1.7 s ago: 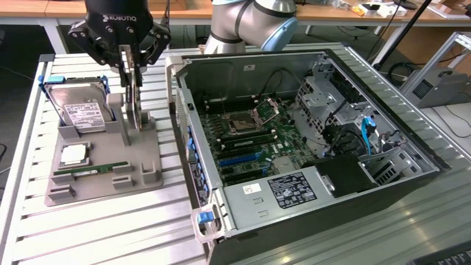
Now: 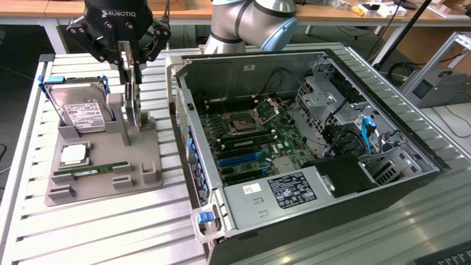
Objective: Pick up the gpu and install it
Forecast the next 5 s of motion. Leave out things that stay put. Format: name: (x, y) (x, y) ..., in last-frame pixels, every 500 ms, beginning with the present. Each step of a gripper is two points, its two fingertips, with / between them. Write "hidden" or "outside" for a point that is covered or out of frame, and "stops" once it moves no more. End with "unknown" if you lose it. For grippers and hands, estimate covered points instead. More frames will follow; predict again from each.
graphics card: (132, 88) (132, 87) (131, 86) (131, 86) (131, 85) (130, 84) (130, 82) (130, 81) (130, 80) stops

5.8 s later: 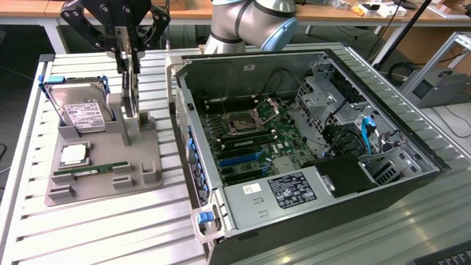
graphics card: (129, 75) (129, 74) (129, 74) (130, 73) (132, 73) (134, 73) (136, 73) (138, 73) (139, 73) stops
gripper: (135, 69)/(124, 70) (135, 68)/(123, 68) (135, 68)/(123, 68) (135, 68)/(124, 68) (137, 68)/(125, 68) (139, 68)/(128, 68) (141, 67)/(130, 68) (143, 67)/(132, 67) (145, 67)/(133, 67) stops

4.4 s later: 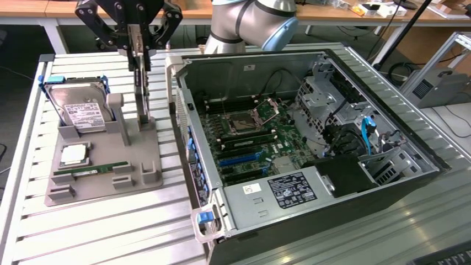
graphics card: (141, 73) (142, 73) (143, 73) (144, 72) (146, 72) (147, 72) (148, 72) (149, 72) (151, 72) stops
gripper: (146, 67)/(135, 67) (147, 67)/(136, 67) (149, 67)/(137, 67) (150, 67)/(139, 67) (151, 67)/(140, 67) (152, 67)/(141, 67) (153, 67)/(142, 67) (154, 66)/(143, 67) (156, 66)/(145, 67) stops

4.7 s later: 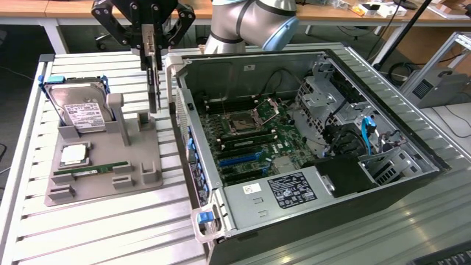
graphics card: (152, 71) (154, 71) (155, 71) (157, 71) (159, 71) (161, 71) (162, 71) (164, 71) stops
gripper: (157, 66)/(146, 66) (159, 66)/(148, 66) (160, 66)/(149, 66) (161, 66)/(150, 66) (163, 66)/(152, 66) (165, 66)/(154, 66) (166, 66)/(155, 66) (167, 66)/(156, 66) stops

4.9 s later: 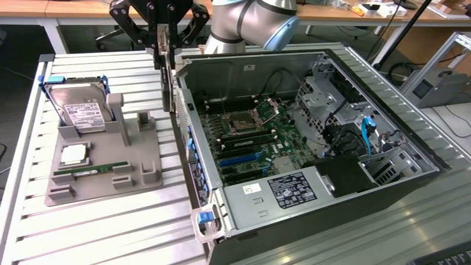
graphics card: (166, 71) (168, 71) (170, 71) (172, 71) (174, 70) (176, 70) (178, 70) stops
gripper: (170, 65)/(159, 65) (171, 65)/(160, 65) (172, 65)/(161, 65) (176, 65)/(165, 65) (179, 65)/(169, 65) (180, 65)/(170, 65) stops

